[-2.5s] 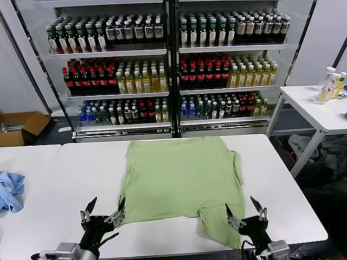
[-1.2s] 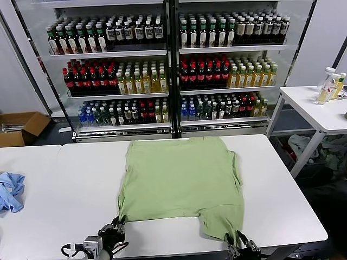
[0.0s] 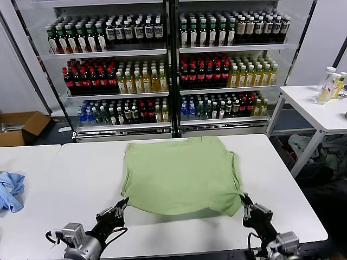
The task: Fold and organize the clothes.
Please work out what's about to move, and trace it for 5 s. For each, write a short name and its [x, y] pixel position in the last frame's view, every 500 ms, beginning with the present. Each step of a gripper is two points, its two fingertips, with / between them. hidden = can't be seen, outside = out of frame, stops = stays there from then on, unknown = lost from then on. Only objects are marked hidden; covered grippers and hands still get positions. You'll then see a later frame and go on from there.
light green shirt: [182, 177] [181, 173] [181, 169] [181, 166] [181, 166] [181, 166] [181, 166] [181, 168] [181, 176] [181, 188] [182, 201]
robot's left gripper: [128, 195]/[130, 195] [128, 183]/[130, 183] [128, 177]/[129, 177] [126, 175]/[129, 175] [116, 179]/[131, 180] [116, 185]/[131, 186] [127, 188]/[131, 188] [134, 193]/[135, 193] [129, 203]/[131, 203] [123, 223]/[125, 223] [117, 229]/[124, 230]
robot's right gripper: [241, 186]/[239, 186] [243, 169]/[241, 170] [237, 159]/[236, 159] [232, 156]/[225, 159] [245, 164]/[227, 170] [247, 178]/[229, 182] [239, 186]/[233, 187] [235, 188]/[234, 188] [239, 199]/[238, 199] [245, 222]/[244, 223] [248, 224]/[238, 230]

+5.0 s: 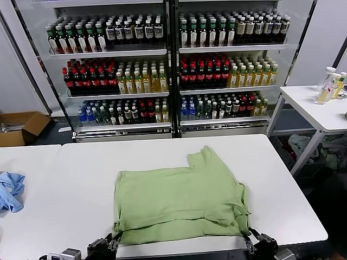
light green shirt: [182, 201] [182, 201] [182, 201] [182, 201] [182, 201] [182, 201] [182, 201] [182, 200] [183, 203] [184, 209] [184, 214]
robot's left gripper: [117, 229]/[124, 230] [101, 204]/[122, 205] [103, 182]/[124, 182] [111, 173]/[130, 172] [116, 174]/[133, 173] [126, 176]/[133, 176] [129, 175]/[130, 174] [129, 171]/[130, 171] [127, 178]/[128, 177] [129, 195]/[130, 195] [122, 200]/[125, 201]
robot's right gripper: [248, 224]/[238, 230] [249, 189]/[227, 197] [238, 161]/[219, 166] [226, 148]/[209, 151] [220, 153]/[205, 156] [212, 158]/[207, 159] [211, 157]/[209, 157] [218, 151]/[217, 151] [229, 159]/[228, 160] [239, 181]/[238, 181] [239, 190]/[234, 191]

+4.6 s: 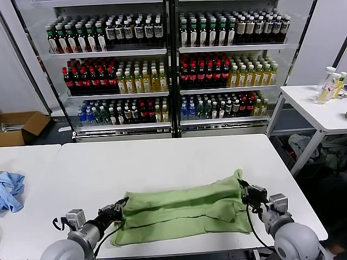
light green shirt: [184, 211] [184, 214] [183, 214] [183, 214] [180, 213] [171, 211] [151, 209] [131, 206] [136, 207] [148, 208] [150, 208]
robot's left gripper: [128, 199]/[129, 199] [119, 200]/[124, 200] [107, 203]/[127, 202] [111, 212]/[134, 210] [119, 215]/[133, 214] [124, 214]/[125, 214] [91, 202]/[92, 201] [75, 177]/[76, 177] [124, 177]/[126, 176] [157, 184]/[159, 184] [161, 190]/[174, 189]
robot's right gripper: [240, 185]/[239, 185] [240, 190]/[232, 192] [246, 191]/[226, 198] [249, 191]/[227, 198] [250, 191]/[228, 198] [251, 189]/[229, 197] [250, 186]/[229, 193] [250, 186]/[229, 193] [250, 185]/[229, 192] [251, 183]/[231, 190] [250, 182]/[230, 189]

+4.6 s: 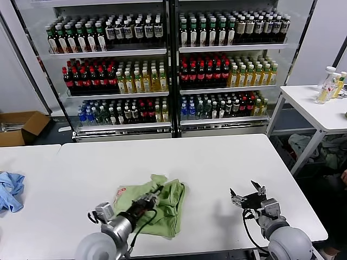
light green shirt: [150, 208] [150, 208] [150, 209] [150, 209] [150, 209] [152, 209] [135, 205] [92, 194] [57, 185] [82, 190] [111, 193]
robot's left gripper: [161, 187]/[165, 187] [158, 189]/[173, 188] [132, 188]/[150, 186] [114, 196]/[133, 193] [120, 199]/[136, 195] [127, 197]/[132, 195] [125, 192]/[126, 191] [63, 170]/[64, 170] [54, 161]/[56, 161] [113, 183]/[115, 183] [153, 179]/[159, 180]
robot's right gripper: [251, 183]/[230, 190] [250, 182]/[230, 188] [250, 181]/[230, 187] [252, 180]/[231, 187] [253, 180]/[232, 186] [253, 180]/[232, 186] [254, 179]/[233, 185] [251, 176]/[230, 182] [249, 175]/[228, 181] [248, 174]/[227, 181] [245, 170]/[224, 177]

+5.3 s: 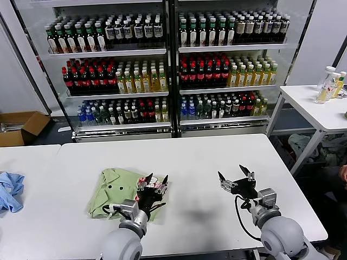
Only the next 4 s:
light green shirt: [128, 195] [128, 195] [128, 195] [140, 190] [155, 184] [170, 177] [178, 175] [181, 174] [181, 174]
robot's left gripper: [153, 173]/[167, 175] [111, 171]/[134, 170] [84, 178]/[108, 174] [77, 182]/[102, 176] [75, 182]/[100, 177] [78, 184]/[103, 179] [79, 185]/[105, 182] [85, 185]/[111, 183] [93, 183]/[119, 183]
robot's right gripper: [239, 167]/[218, 173] [203, 170]/[183, 174] [174, 179]/[154, 181] [161, 185]/[151, 186] [165, 180]/[164, 180] [193, 162]/[192, 162] [219, 148]/[210, 152] [246, 157]/[225, 163] [260, 173]/[237, 178]

